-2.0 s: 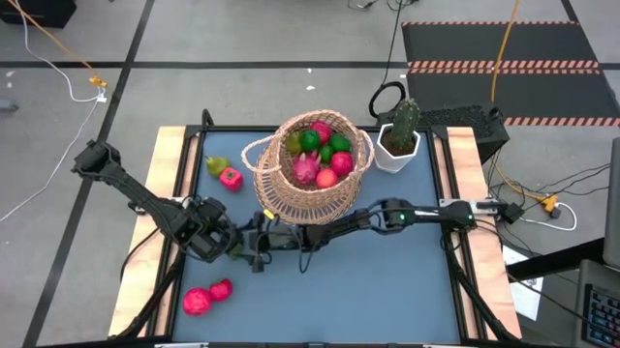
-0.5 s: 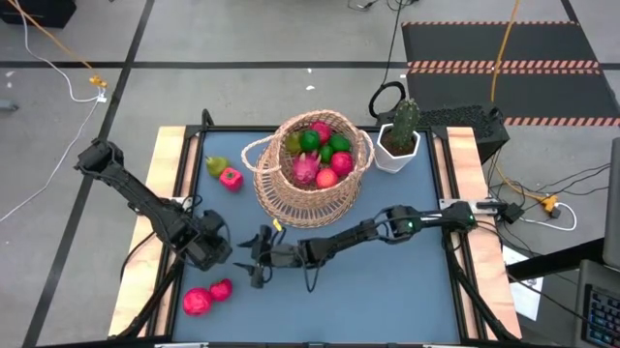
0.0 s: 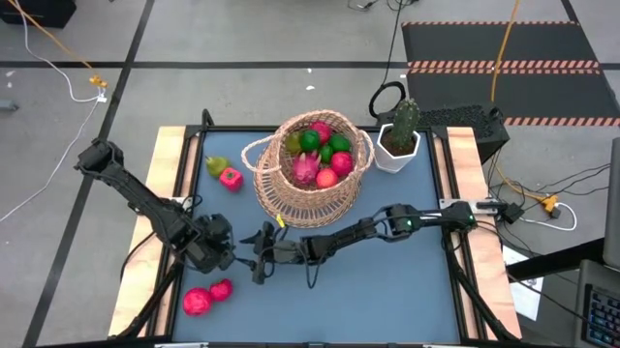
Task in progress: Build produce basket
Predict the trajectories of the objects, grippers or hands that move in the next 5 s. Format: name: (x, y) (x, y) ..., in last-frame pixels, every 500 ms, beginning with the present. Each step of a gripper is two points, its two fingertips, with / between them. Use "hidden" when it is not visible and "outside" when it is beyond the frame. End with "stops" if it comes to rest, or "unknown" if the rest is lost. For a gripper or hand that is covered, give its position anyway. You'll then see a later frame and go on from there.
robot's left gripper: (230, 239)/(235, 247) (214, 243)/(220, 250) (208, 241)/(216, 245) (212, 241)/(225, 247) (220, 236)/(229, 240) (251, 234)/(255, 238) (255, 225)/(259, 230) (255, 237)/(259, 241) (263, 235)/(263, 235) (250, 232)/(250, 233) (240, 230)/(250, 241)
robot's right gripper: (235, 257)/(239, 241) (237, 255)/(241, 239) (234, 253)/(238, 237) (233, 249)/(236, 234) (234, 247)/(237, 232) (233, 245)/(236, 229) (234, 244)/(237, 229) (248, 234)/(252, 219) (263, 225)/(268, 210) (293, 217)/(296, 200) (299, 231)/(300, 213)

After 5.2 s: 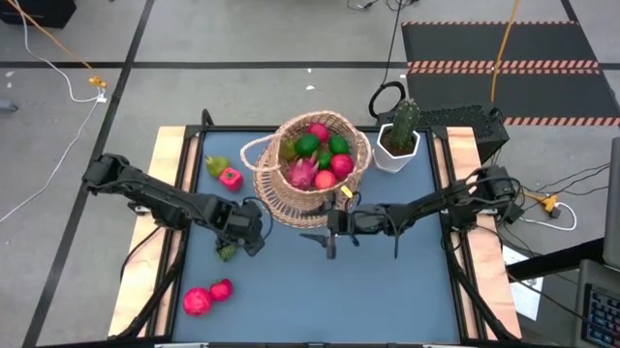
dark grape bunch: (227, 247) (226, 249) (234, 251) (257, 250) (292, 241) (305, 238) (309, 214) (307, 166) (306, 146) (305, 149) (303, 153)
robot's left gripper: (249, 226)/(259, 238) (223, 224)/(233, 234) (229, 232)/(235, 237) (268, 232)/(270, 236) (296, 240)/(296, 246) (307, 236)/(307, 243) (300, 212)/(304, 234) (276, 175)/(287, 197) (262, 161)/(274, 176) (256, 161)/(268, 174) (252, 160)/(263, 171)
robot's right gripper: (299, 232)/(300, 214) (294, 245)/(295, 228) (293, 245)/(294, 228) (295, 254)/(296, 238) (293, 263)/(291, 239) (291, 247)/(292, 236) (298, 226)/(298, 224) (302, 154)/(302, 152) (302, 150)/(305, 145) (301, 151)/(311, 138) (308, 165)/(315, 147)

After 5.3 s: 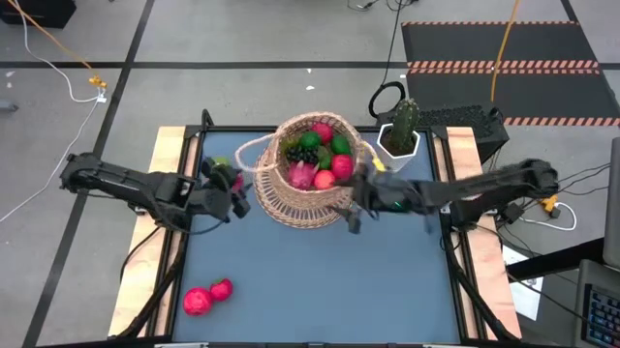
robot's left gripper: (243, 170)/(253, 182) (232, 164)/(242, 173) (246, 197)/(253, 205) (254, 205)/(261, 212) (242, 213)/(249, 219) (233, 218)/(239, 224) (230, 255)/(232, 264) (232, 222)/(236, 230) (222, 173)/(235, 181) (228, 166)/(235, 170) (230, 170)/(234, 173)
robot's right gripper: (324, 203)/(329, 182) (367, 195)/(372, 170) (335, 219)/(336, 192) (274, 250)/(271, 227) (248, 271)/(244, 249) (245, 270)/(240, 248) (247, 282)/(240, 260) (250, 269)/(247, 247) (267, 253)/(266, 232) stops

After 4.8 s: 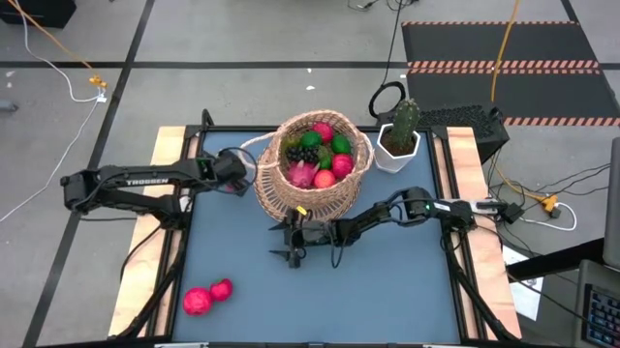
red bell pepper: (231, 179) (232, 181) (242, 203) (254, 229) (265, 239) (273, 242) (276, 246) (285, 229) (298, 167) (318, 138) (325, 148)
robot's left gripper: (229, 168)/(235, 173) (233, 175)/(235, 177) (242, 192)/(244, 193) (257, 221)/(258, 223) (272, 233)/(272, 236) (276, 232)/(276, 235) (275, 238)/(272, 253) (252, 213)/(252, 233) (249, 210)/(251, 224) (249, 202)/(252, 214) (245, 200)/(250, 210)
robot's right gripper: (267, 249)/(268, 229) (268, 252)/(267, 232) (262, 237)/(265, 216) (261, 247)/(263, 224) (256, 256)/(258, 232) (259, 253)/(260, 237) (263, 259)/(262, 242) (273, 247)/(271, 228) (287, 172)/(293, 154) (304, 144)/(315, 131) (306, 148)/(319, 132)

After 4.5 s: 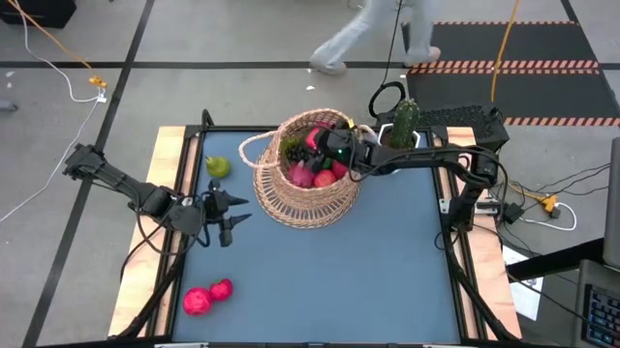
red bell pepper: (318, 138) (325, 148) (338, 173) stops
robot's left gripper: (249, 202)/(252, 214) (245, 200)/(250, 210) (238, 203)/(244, 210) (237, 203)/(244, 210) (237, 198)/(244, 205) (231, 184)/(241, 190) (214, 165)/(234, 167) (216, 167)/(234, 169) (201, 160)/(221, 161) (203, 152)/(223, 154) (215, 153)/(224, 155)
robot's right gripper: (304, 144)/(315, 131) (306, 148)/(319, 132) (296, 159)/(308, 137) (287, 208)/(287, 180) (252, 243)/(251, 219) (255, 248)/(255, 226) (255, 248)/(256, 226) (259, 246)/(260, 224) (261, 242)/(262, 221) stops

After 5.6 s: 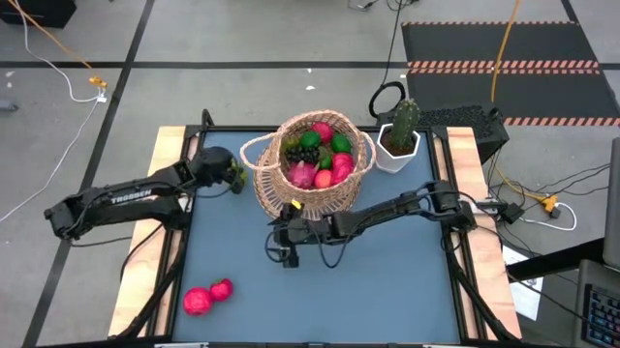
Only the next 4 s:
green pear: (234, 176) (247, 195) (254, 217) (261, 229) (267, 242) (267, 242) (277, 243) (294, 156) (317, 149)
robot's left gripper: (236, 164)/(243, 169) (251, 186)/(252, 195) (255, 206)/(252, 217) (257, 230)/(250, 242) (269, 234)/(262, 246) (271, 233)/(264, 245) (264, 200)/(260, 224) (261, 192)/(259, 219) (260, 205)/(256, 231)
robot's right gripper: (266, 248)/(267, 225) (273, 232)/(277, 210) (266, 232)/(269, 210) (266, 252)/(263, 227) (266, 254)/(264, 228) (266, 252)/(265, 229) (275, 250)/(272, 227) (289, 165)/(299, 144) (303, 152)/(318, 132)

